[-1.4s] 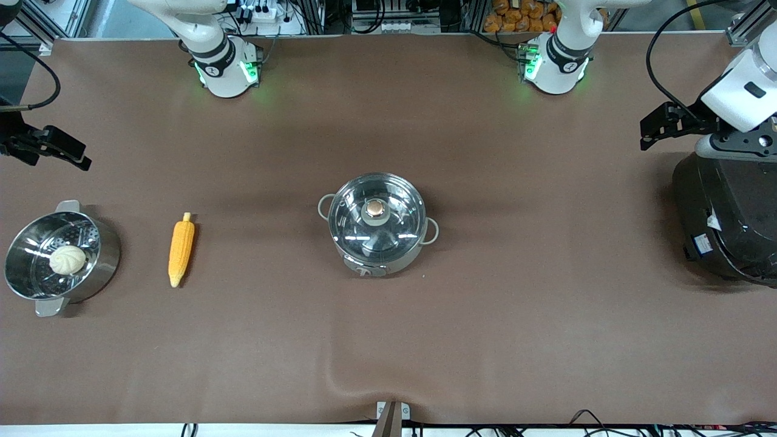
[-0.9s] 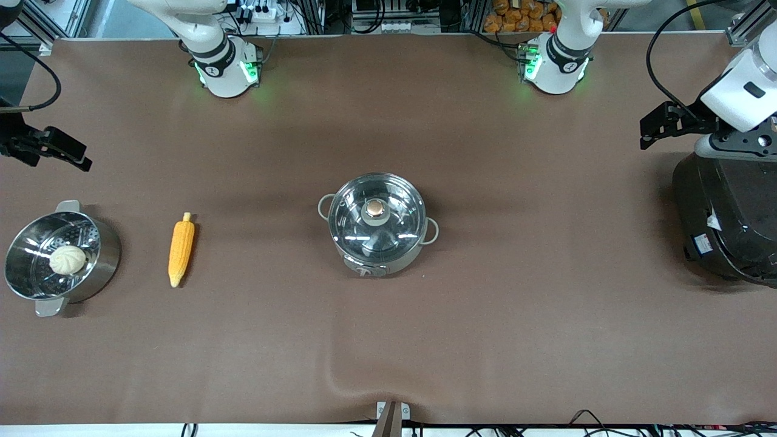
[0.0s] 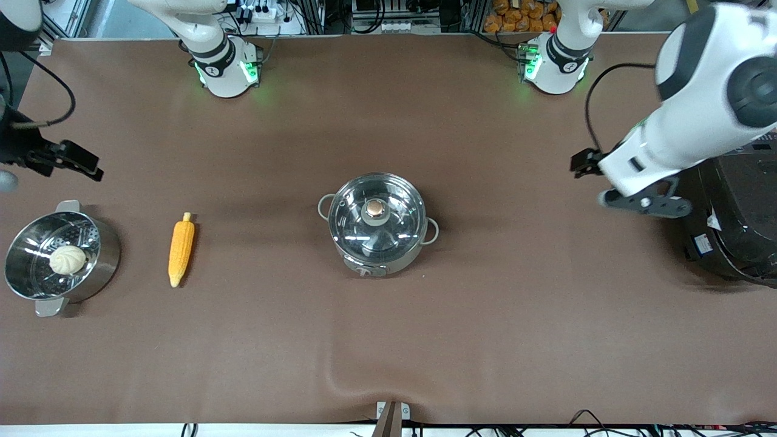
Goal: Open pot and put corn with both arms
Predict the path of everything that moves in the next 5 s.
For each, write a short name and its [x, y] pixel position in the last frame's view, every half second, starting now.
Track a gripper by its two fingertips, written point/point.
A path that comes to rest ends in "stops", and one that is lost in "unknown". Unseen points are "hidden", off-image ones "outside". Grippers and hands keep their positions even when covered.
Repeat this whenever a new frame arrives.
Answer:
yellow corn cob: [181, 250] [181, 250] [181, 250] [181, 250] [181, 252] [182, 251] [189, 244] [216, 240] [267, 226] [343, 221] [379, 219]
glass pot lid with knob: [376, 217] [376, 217] [376, 217] [376, 217] [376, 217] [376, 217] [376, 217] [380, 218] [423, 225] [533, 255] [572, 268]
robot's left gripper: [576, 175]/[623, 182] [491, 201]/[533, 202] [388, 207]/[427, 205] [357, 220]/[393, 218] [351, 217]/[387, 216] [353, 214]/[389, 212] [362, 212]/[387, 209] [364, 210]/[384, 208] [405, 216]/[427, 210] [577, 275]/[595, 261] [566, 274]/[582, 262]
robot's right gripper: [56, 173]/[102, 177] [123, 211]/[160, 214] [167, 238]/[198, 240] [161, 243]/[192, 243] [177, 246]/[191, 246] [177, 248]/[189, 246] [184, 238]/[197, 236] [205, 235]/[220, 233] [260, 218]/[274, 217] [363, 202]/[376, 202] [362, 214]/[390, 215]

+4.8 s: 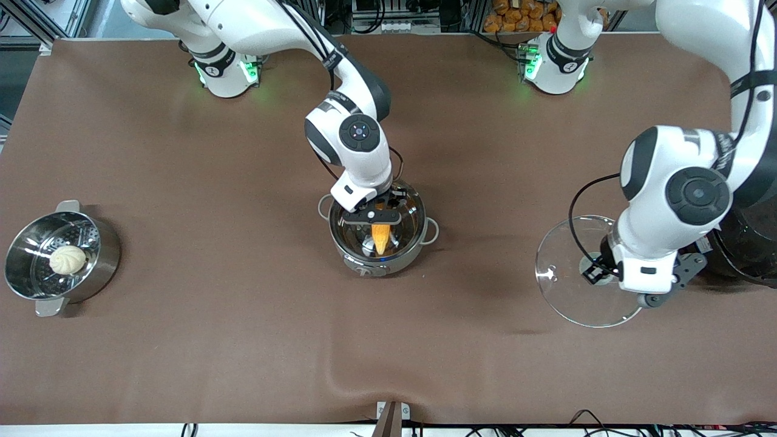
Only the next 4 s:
glass pot lid with knob: [591, 271] [553, 265] [548, 270] [543, 274] stops
robot's left gripper: [591, 277]/[607, 263] [550, 268]/[565, 257] [553, 278]/[566, 267] [539, 277]/[557, 264] [555, 275]/[584, 257] [595, 227]/[635, 213] [618, 175]/[668, 169] [645, 133]/[701, 139] [645, 128]/[701, 133]
robot's right gripper: [373, 209]/[389, 209] [331, 219]/[368, 222] [193, 220]/[233, 226] [64, 211]/[113, 213] [30, 177]/[80, 181] [27, 176]/[78, 179] [22, 175]/[73, 179] [14, 171]/[66, 172] [14, 164]/[65, 163]

